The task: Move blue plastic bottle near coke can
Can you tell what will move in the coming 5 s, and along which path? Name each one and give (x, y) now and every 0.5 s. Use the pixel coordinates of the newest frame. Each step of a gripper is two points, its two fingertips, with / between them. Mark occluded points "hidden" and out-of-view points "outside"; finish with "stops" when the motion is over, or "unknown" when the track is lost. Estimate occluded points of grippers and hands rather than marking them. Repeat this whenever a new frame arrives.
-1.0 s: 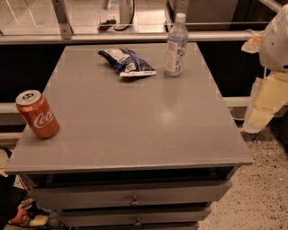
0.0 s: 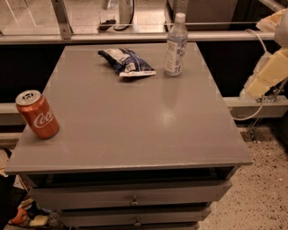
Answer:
robot gripper with yellow fingers: (244, 96)/(258, 26) (229, 75)/(257, 24) (216, 65)/(250, 24) (205, 61)/(240, 25) (193, 57)/(229, 25) (182, 55)/(218, 26) (173, 56)/(207, 30) (165, 56)/(196, 33) (161, 54)/(184, 35) (163, 49)/(173, 39) (164, 49)/(171, 40)

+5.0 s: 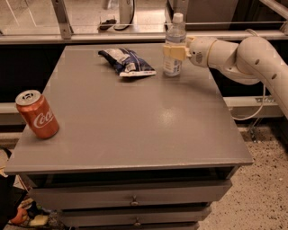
clear plastic water bottle: (175, 47) (173, 45) (172, 44) (164, 47) (144, 61) (122, 75) (101, 85) (90, 95) (80, 104) (78, 104) (77, 105)
robot gripper with yellow fingers: (164, 49)/(171, 40) (162, 48)/(170, 38) (160, 47)/(169, 37) (151, 51)/(160, 40) (130, 66)/(140, 53) (106, 79)/(117, 65) (84, 91)/(95, 75) (74, 101)/(84, 84) (63, 111)/(73, 92) (62, 111)/(72, 93) (60, 112)/(71, 93)

